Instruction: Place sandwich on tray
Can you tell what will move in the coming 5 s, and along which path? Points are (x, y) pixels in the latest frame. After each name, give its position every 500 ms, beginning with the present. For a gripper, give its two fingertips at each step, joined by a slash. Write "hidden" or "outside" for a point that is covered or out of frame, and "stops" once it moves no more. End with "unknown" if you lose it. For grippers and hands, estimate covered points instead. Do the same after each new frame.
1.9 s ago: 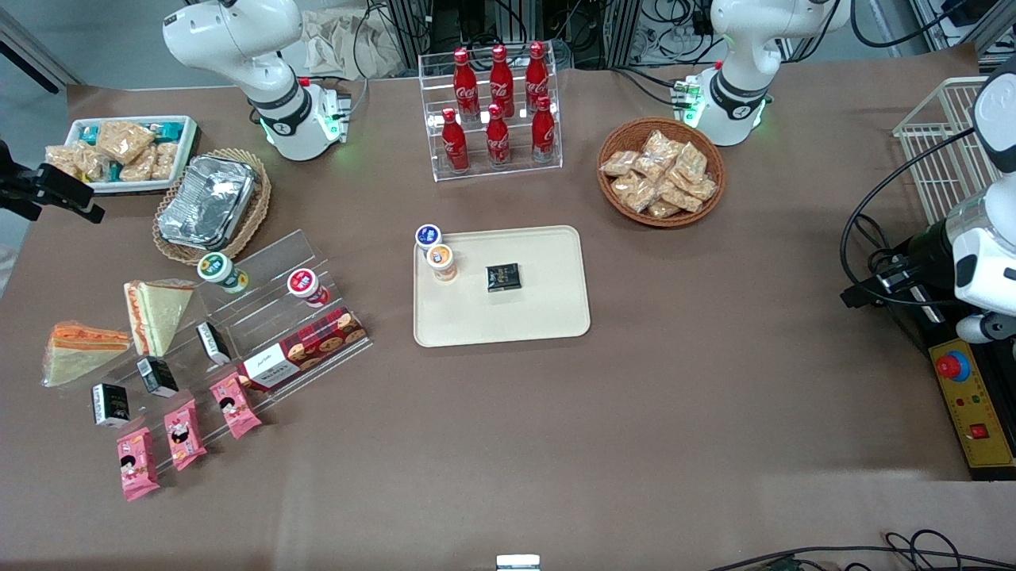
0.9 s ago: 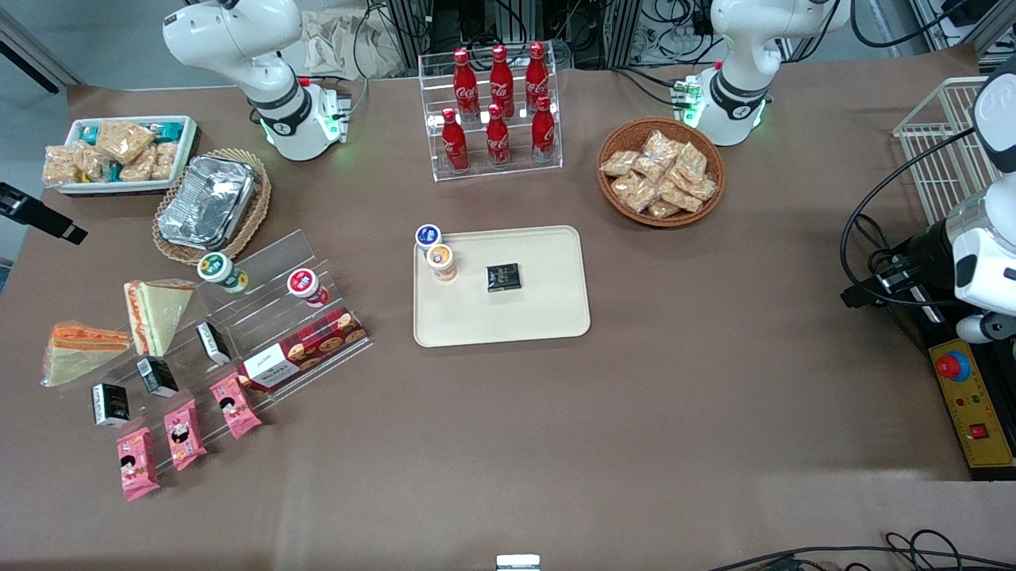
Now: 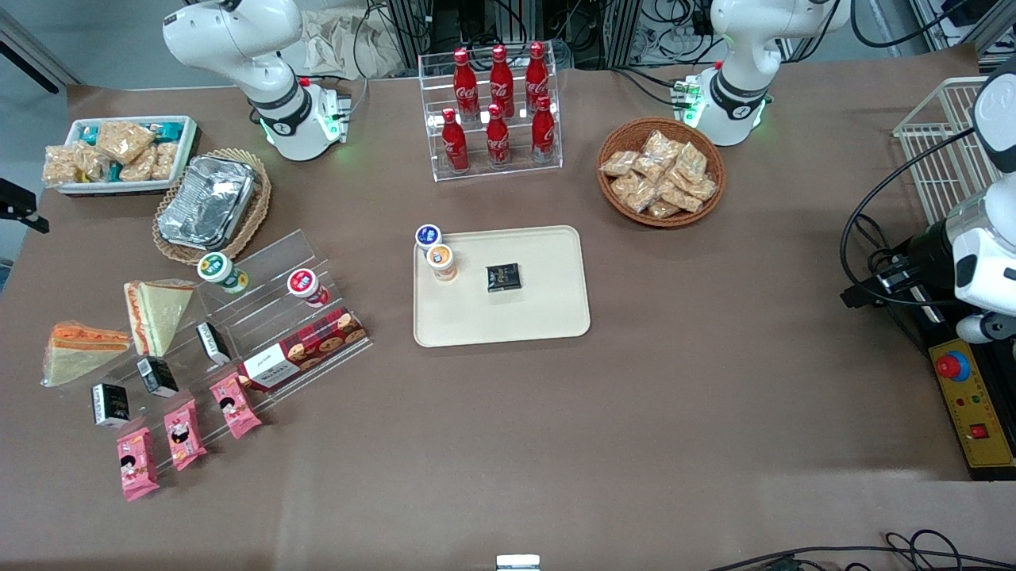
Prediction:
wrapped triangular sandwich with orange filling: (83, 351) (83, 351) (83, 351) (83, 351) (83, 351) (83, 351) (83, 351) (83, 351) (81, 349) (46, 347) (86, 336)
gripper: outside/(48, 229) outside/(31, 227) outside/(23, 239) (8, 317)/(28, 268) (12, 345)/(26, 298) (33, 356)/(44, 310) (45, 365)/(57, 319) (62, 368)/(71, 323) (73, 359)/(77, 336) (33, 361)/(39, 343) (61, 337)/(65, 324)

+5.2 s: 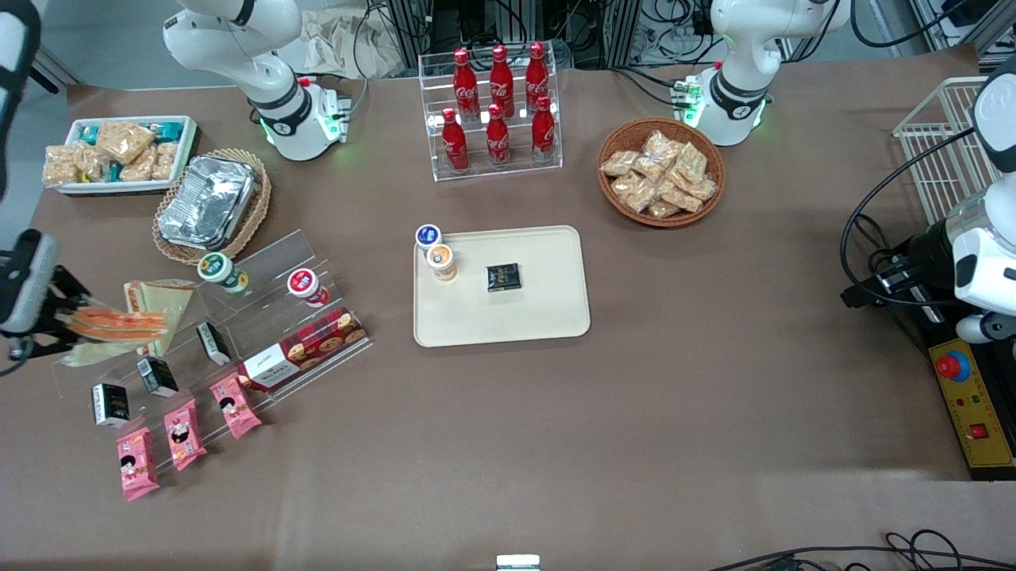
wrapped triangular sandwich with orange filling: (113, 332) (255, 312) (386, 310) (442, 311) (467, 311) (491, 311) stops
gripper: (102, 338)/(106, 326) (242, 322)/(244, 309) (396, 311)/(398, 300) (484, 315)/(484, 305) (499, 313)/(499, 304) (497, 316)/(498, 306) (494, 330)/(500, 296) (427, 344)/(448, 302) (303, 346)/(344, 309) (202, 330)/(257, 301) (76, 317)/(139, 300)

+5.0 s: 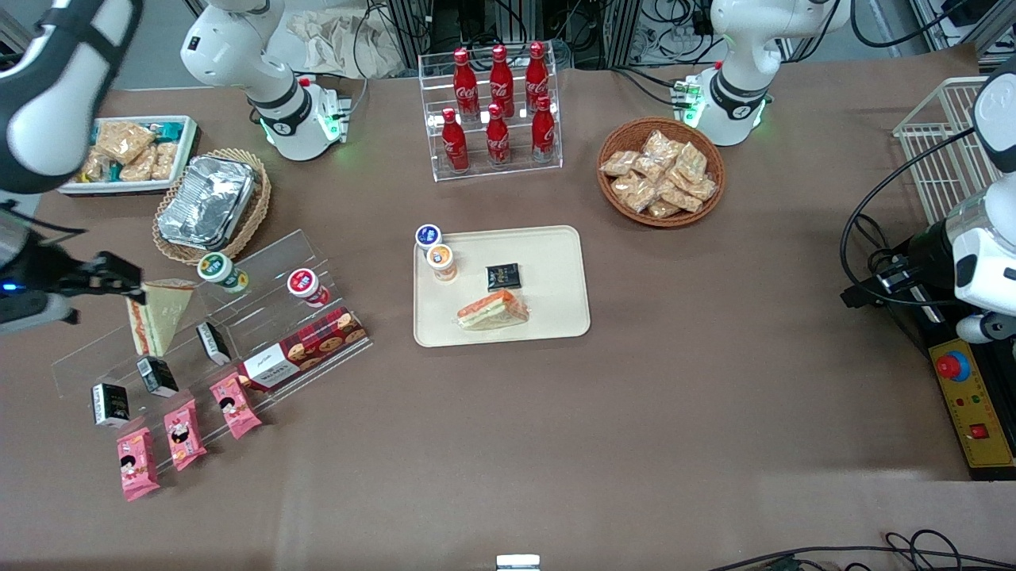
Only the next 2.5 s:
gripper: (82, 317)/(144, 300) (16, 299)/(78, 290) (31, 284)/(88, 281) (75, 278)/(132, 274) (91, 261)/(152, 255) (79, 241)/(139, 237)

